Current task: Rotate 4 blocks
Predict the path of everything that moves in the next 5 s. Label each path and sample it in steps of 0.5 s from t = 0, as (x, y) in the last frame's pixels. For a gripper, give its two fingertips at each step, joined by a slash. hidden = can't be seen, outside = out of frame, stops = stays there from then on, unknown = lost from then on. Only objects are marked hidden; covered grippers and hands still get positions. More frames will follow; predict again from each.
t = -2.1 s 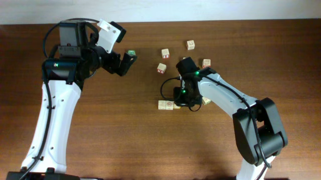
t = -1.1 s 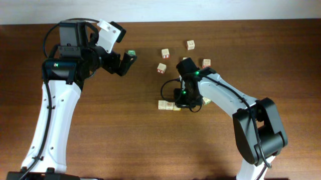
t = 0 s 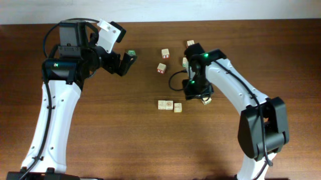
green-sided wooden block: (206, 100) (206, 100) (205, 100) (199, 103) (190, 108) (184, 109) (180, 108) hidden hidden hidden hidden
robot's right gripper: (187, 98)/(196, 97) (200, 99)/(212, 95) (203, 101)/(208, 100) (196, 107)/(200, 107) (186, 111)/(191, 111) (182, 109)/(187, 109) (176, 109)/(186, 108) (175, 112)/(185, 111) (171, 116)/(180, 115) (172, 113)/(180, 112) (171, 112)/(179, 110)

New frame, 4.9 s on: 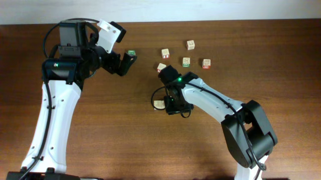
robot's left gripper: (114, 43)/(136, 57) (114, 43)/(136, 57) (114, 43)/(136, 57) (114, 43)/(136, 57) (114, 43)/(136, 57) (114, 43)/(136, 57) (114, 43)/(136, 57) (114, 43)/(136, 58) (115, 51)/(136, 63) stops
robot's right gripper: (171, 112)/(179, 110) (171, 110)/(179, 109) (170, 110)/(178, 108) (170, 109)/(178, 108) (170, 109)/(178, 108) (173, 87)/(187, 86) (196, 82)/(204, 82) (196, 91)/(204, 90) (181, 92)/(186, 92) (177, 95)/(183, 95) (180, 96)/(184, 96)

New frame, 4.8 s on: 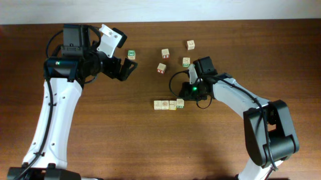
robot's left gripper: (115, 52)/(136, 65) (115, 52)/(136, 65) (115, 52)/(136, 65) (115, 52)/(136, 65) (115, 53)/(136, 65) (115, 53)/(136, 65) (137, 76)/(146, 77) (142, 89)/(142, 89) (145, 98)/(145, 98) (149, 102)/(149, 102) (151, 106)/(151, 106)
robot's right gripper: (180, 95)/(184, 95) (179, 96)/(183, 96) (179, 97)/(183, 97) (178, 98)/(182, 98) (178, 98)/(183, 99) (179, 93)/(187, 94) (194, 95)/(199, 96) (193, 98)/(194, 98) (191, 103)/(192, 103) stops

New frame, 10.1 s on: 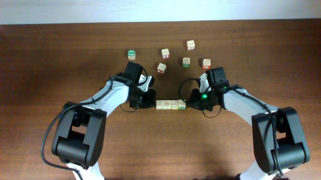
plain-edged wooden block: (160, 105) (158, 104) stops
wooden block with red picture: (168, 105) (165, 104) (165, 104) (164, 103) (164, 103) (164, 103) (163, 103) (162, 103) (161, 101) stops
yellow-sided wooden block: (175, 105) (172, 104) (172, 104) (172, 103) (171, 103) (171, 102) (170, 103) (169, 103) (167, 100) (165, 97) (163, 97)
green-sided wooden block: (182, 105) (180, 104) (179, 104) (179, 103) (178, 102) (178, 102) (178, 102) (177, 103) (174, 99) (171, 95) (166, 94)
robot's left gripper: (156, 105)/(156, 105) (154, 105)/(154, 105) (154, 105)/(154, 105) (154, 105)/(154, 105) (154, 105)/(154, 105) (153, 104)/(153, 104) (154, 104)/(154, 104) (153, 104)/(153, 104) stops
robot's right gripper: (187, 103)/(187, 103) (184, 104)/(184, 104) (184, 103)/(184, 103) (183, 102)/(183, 102) (183, 101)/(183, 101) (183, 101)/(183, 101) (183, 101)/(183, 101) (182, 102)/(182, 102) (179, 98)/(179, 98) (174, 94)/(174, 94) (168, 92)/(168, 92)

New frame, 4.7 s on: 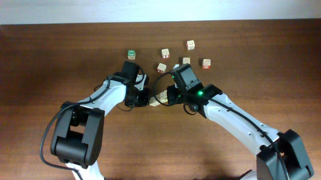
plain-edged wooden block: (153, 102) (158, 103) (160, 104) stops
green-sided wooden block: (170, 93) (163, 94) (160, 95) stops
robot's left gripper: (150, 103)/(150, 103) (153, 104)/(153, 104) (156, 105)/(156, 105) (135, 93)/(135, 93) (133, 91)/(133, 91) (120, 70)/(124, 70) (91, 63)/(121, 69) stops
robot's right gripper: (171, 92)/(172, 92) (163, 92)/(163, 92) (161, 92)/(161, 92) (159, 92)/(160, 91) (157, 89)/(160, 89) (166, 76)/(177, 73) (230, 107)/(263, 98) (247, 105)/(283, 102) (235, 115)/(267, 108) (217, 115)/(242, 108) (216, 114)/(241, 108)

